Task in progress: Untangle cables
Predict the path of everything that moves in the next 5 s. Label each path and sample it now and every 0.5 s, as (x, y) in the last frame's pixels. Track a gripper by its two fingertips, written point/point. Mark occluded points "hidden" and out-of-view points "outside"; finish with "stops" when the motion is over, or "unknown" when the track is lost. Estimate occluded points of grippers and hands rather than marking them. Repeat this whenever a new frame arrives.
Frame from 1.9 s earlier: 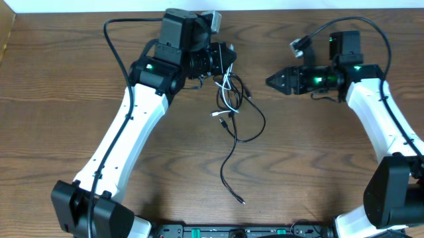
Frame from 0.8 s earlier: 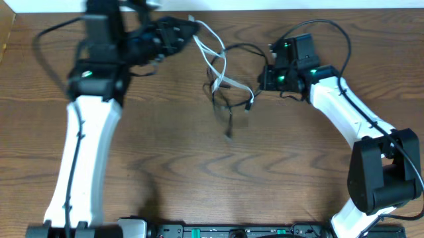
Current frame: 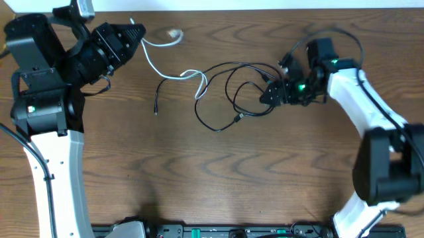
white cable: (174, 61) (176, 70) (161, 70) (192, 71) (246, 63) (312, 51) (374, 44) (382, 42) (377, 38) stops
robot's left gripper: (143, 29)/(143, 29) (144, 27)/(144, 26) (141, 32)/(141, 32) (141, 39)/(142, 36) (135, 64)/(140, 56) (151, 64)/(158, 60) (175, 69)/(184, 66) (178, 70)/(187, 67) (195, 75)/(206, 74) (214, 72)/(229, 74) (218, 72)/(228, 83)
robot's right gripper: (261, 99)/(279, 99) (223, 83)/(239, 58) (173, 89)/(181, 60) (171, 74)/(171, 74) outside outside outside (388, 34)/(420, 43) (376, 15)/(408, 25) (326, 37)/(352, 43) (307, 53)/(332, 56)

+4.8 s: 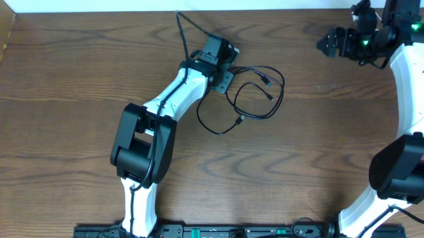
black cable one: (235, 89) (235, 89) (236, 93) (238, 97) (232, 86) (225, 80) (224, 79) hidden hidden (388, 53) (392, 50)
black cable two: (240, 101) (240, 101) (242, 102) (244, 103) (237, 99) (228, 103) stops
robot's left gripper: (215, 72)/(228, 80) (212, 69)/(222, 80) (215, 86)/(223, 92) (218, 105)/(219, 105) (218, 57)/(220, 57) (222, 37)/(223, 37) (220, 59)/(221, 59) (195, 71)/(209, 71) (196, 68)/(216, 68) stops
robot's right gripper: (317, 46)/(342, 50) (303, 53)/(328, 56) (300, 54)/(323, 56) (293, 58)/(316, 60) (277, 58)/(300, 57) (260, 56)/(277, 47) (243, 19)/(252, 10) (287, 6)/(287, 6) outside outside outside

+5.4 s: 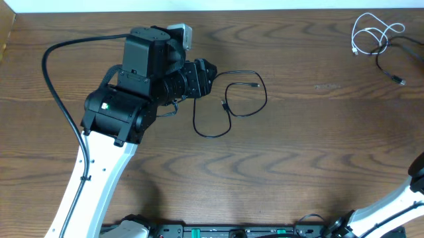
black cable one: (397, 56) (399, 71) stops
black cable two: (230, 102) (230, 102) (230, 102) (230, 102) (230, 103) (231, 103) (236, 99) (272, 81) (366, 69) (421, 85) (413, 111)
robot's left gripper: (196, 69)/(216, 69) (196, 70)/(216, 71) (175, 68)/(195, 67) (150, 68)/(169, 63) stops
robot's right gripper: outside (387, 63)/(402, 85) (271, 65)/(293, 64) (220, 99)/(236, 90) (218, 114)/(230, 106) (226, 114)/(229, 112) (235, 107)/(235, 107) (333, 7)/(333, 7) outside outside outside

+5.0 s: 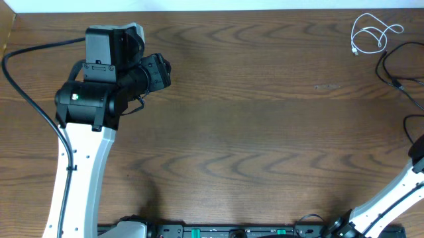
black cable two: (414, 111) (404, 115) stops
robot's left gripper: (150, 70)/(169, 65) (150, 70)/(169, 65) (143, 71)/(177, 63) (143, 72)/(177, 63) (143, 72)/(177, 63) (143, 72)/(177, 64) (143, 72)/(177, 63) (143, 72)/(177, 64) (143, 72)/(177, 64) (123, 85)/(159, 77) (105, 112)/(144, 110)
robot's right gripper: outside outside (348, 24)/(385, 29) (358, 56)/(407, 58) (359, 31)/(412, 27) (344, 72)/(395, 63) (317, 128)/(358, 122) (311, 135)/(349, 129) stops

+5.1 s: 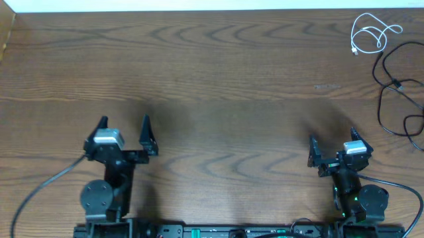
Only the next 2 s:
robot's left gripper: (109, 116)/(147, 116) (121, 131)/(156, 132) stops

